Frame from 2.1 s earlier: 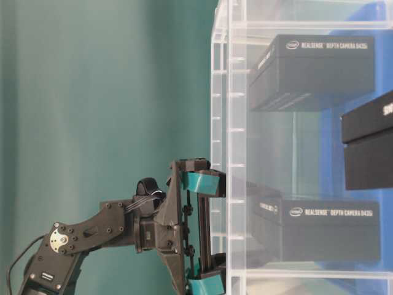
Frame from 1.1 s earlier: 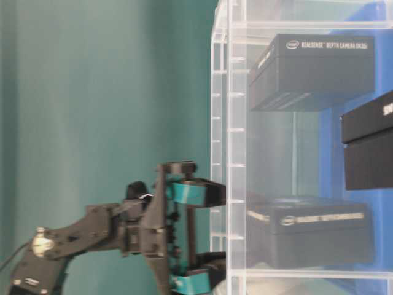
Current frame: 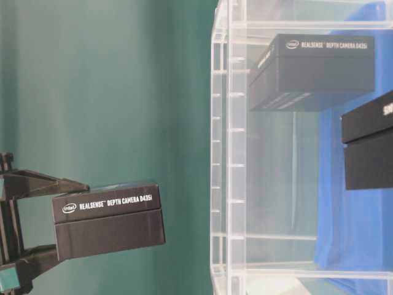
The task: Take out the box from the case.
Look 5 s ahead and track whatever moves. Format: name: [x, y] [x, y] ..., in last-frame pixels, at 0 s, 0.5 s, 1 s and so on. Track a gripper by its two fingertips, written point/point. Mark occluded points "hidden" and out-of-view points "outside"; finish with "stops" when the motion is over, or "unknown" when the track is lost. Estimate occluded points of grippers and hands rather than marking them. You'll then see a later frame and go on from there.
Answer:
black RealSense camera box: [109, 221] [110, 222] [114, 223] [98, 236] [83, 252] [106, 272] [256, 280] [355, 287] [363, 288] [369, 289] [369, 289]
left gripper: [89, 187]/[91, 246] [90, 188]/[92, 247] [93, 190]/[95, 248] [79, 195]/[82, 267] [58, 207]/[62, 285] [50, 241]/[53, 294] [196, 263]/[196, 294] [332, 294]/[329, 294] [349, 294]/[344, 294] [364, 294]/[357, 294] [353, 279]/[347, 294]

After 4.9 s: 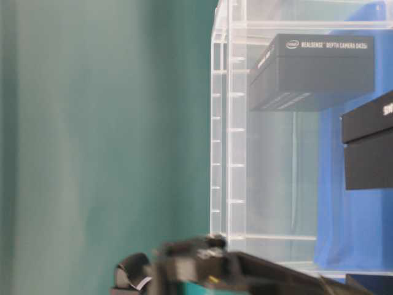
left gripper: [370, 294]/[362, 294] [233, 261]/[228, 294] [147, 266]/[143, 294] outside outside outside outside outside outside outside outside
right gripper: outside outside outside outside outside outside outside outside outside [191, 92]/[203, 42] [199, 100]/[208, 47]

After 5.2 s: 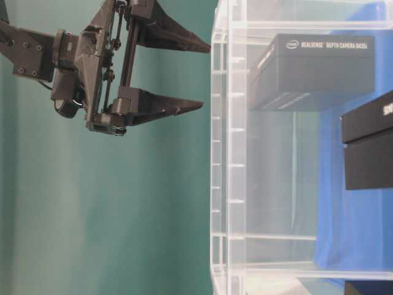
black RealSense camera box: [312, 73] [312, 73] [312, 73] [312, 73] [312, 74] [313, 76] [314, 76] [314, 76] [314, 74] [301, 76] [253, 72]
right gripper: [203, 104]/[211, 49] [204, 104]/[211, 49] [204, 105]/[212, 49] [207, 108]/[215, 51] [225, 110]/[232, 54] [259, 111]/[267, 54] [274, 111]/[282, 54] [275, 111]/[282, 53] [276, 105]/[283, 52] [266, 106]/[271, 53] [223, 104]/[227, 51]

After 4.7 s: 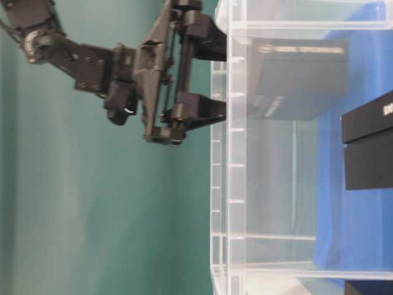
black RealSense camera box: [292, 79] [225, 68] [170, 71] [152, 68] [152, 65] [146, 48] [140, 32] [132, 21] [126, 11] [229, 12] [326, 12]
right gripper: [258, 110]/[263, 54] [197, 100]/[201, 48] [145, 103]/[150, 49] [130, 101]/[135, 47] [129, 97]/[134, 42] [123, 79]/[128, 21] [116, 61]/[121, 0] [96, 45]/[102, 0] [78, 21]/[84, 0] [180, 16]/[184, 0] [312, 7]/[313, 0]

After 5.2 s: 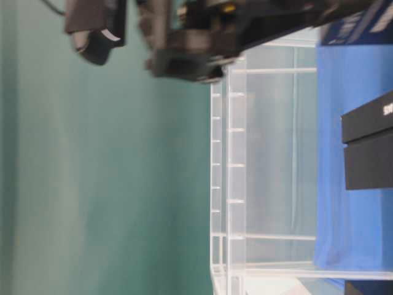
right gripper: [372, 3]/[372, 0] [380, 8]/[380, 0] [382, 2]/[383, 0] [294, 0]/[296, 0] [158, 0]/[163, 0] outside outside outside outside outside outside

